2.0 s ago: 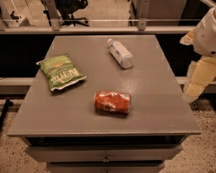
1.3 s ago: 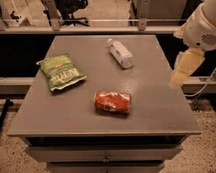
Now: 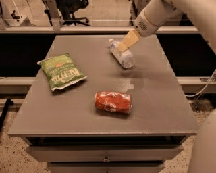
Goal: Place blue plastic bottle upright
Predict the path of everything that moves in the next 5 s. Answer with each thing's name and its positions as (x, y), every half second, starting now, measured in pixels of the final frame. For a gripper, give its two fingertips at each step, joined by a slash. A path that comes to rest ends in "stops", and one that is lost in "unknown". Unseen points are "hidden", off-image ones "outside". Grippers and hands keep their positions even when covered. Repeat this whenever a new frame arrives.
clear plastic water bottle with blue label: (121, 54) (121, 54) (121, 54) (121, 53) (123, 53) (128, 50) (133, 43) (138, 35) (142, 28) (147, 30) (140, 32)
robot gripper with yellow fingers: (116, 53)/(132, 36) (111, 52)/(132, 38) (106, 52)/(132, 40) (105, 52)/(131, 42) (112, 55)/(128, 47) (117, 52)/(131, 44) (121, 44)/(134, 38) (125, 36)/(135, 29) (130, 27)/(139, 20) (137, 29)/(144, 22) (133, 35)/(140, 26)

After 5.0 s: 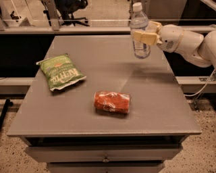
clear plastic water bottle with blue label: (140, 32) (137, 36) (134, 40) (132, 43) (133, 45) (134, 47) (134, 47) (134, 47) (138, 47) (135, 45) (133, 45)
robot gripper with yellow fingers: (133, 35)/(140, 26) (130, 39)/(137, 29) (127, 44)/(134, 33) (125, 46)/(133, 35) (126, 47)/(135, 37) (127, 47)/(136, 38) (127, 48)/(136, 39) (129, 53)/(137, 36) (135, 60)/(142, 30) (139, 60)/(145, 31) (143, 61)/(147, 32)

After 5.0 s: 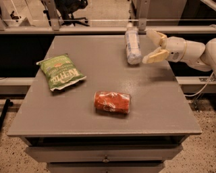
clear plastic water bottle with blue label: (133, 45) (136, 41) (145, 41) (150, 40) (151, 41) (147, 42) (147, 42) (150, 41) stops
robot gripper with yellow fingers: (143, 61)/(147, 32) (145, 61)/(149, 32) (145, 59)/(149, 29) (143, 55)/(149, 26) (141, 50)/(151, 24) (137, 45)/(154, 23) (135, 41)/(156, 24) (133, 39)/(155, 24) (132, 40)/(156, 27) (128, 40)/(154, 28) (127, 41)/(153, 29)

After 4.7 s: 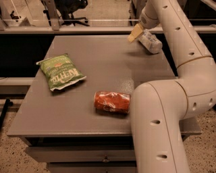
clear plastic water bottle with blue label: (150, 41) (149, 41) (149, 41) (149, 41) (148, 42) (148, 42) (151, 35) (154, 27) (156, 22) (158, 17) (152, 20)
robot gripper with yellow fingers: (129, 41)/(154, 28) (127, 42)/(153, 30) (128, 44)/(154, 32) (131, 46)/(157, 34) (134, 49)/(159, 37) (139, 48)/(155, 38) (144, 41)/(156, 33) (147, 34)/(159, 26) (149, 31)/(160, 22) (152, 29)/(161, 18) (146, 32)/(155, 22)

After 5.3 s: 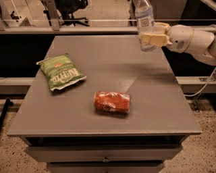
clear plastic water bottle with blue label: (145, 24) (141, 30) (139, 35) (140, 39) (141, 42) (145, 44) (150, 45) stops
robot gripper with yellow fingers: (140, 36)/(149, 26) (135, 43)/(144, 33) (133, 49)/(142, 38) (134, 52)/(142, 42) (136, 54)/(143, 45) (139, 55)/(147, 46) (143, 56)/(152, 47) (145, 57)/(153, 47) (145, 57)/(154, 47) (147, 64)/(155, 46) (156, 69)/(160, 43)

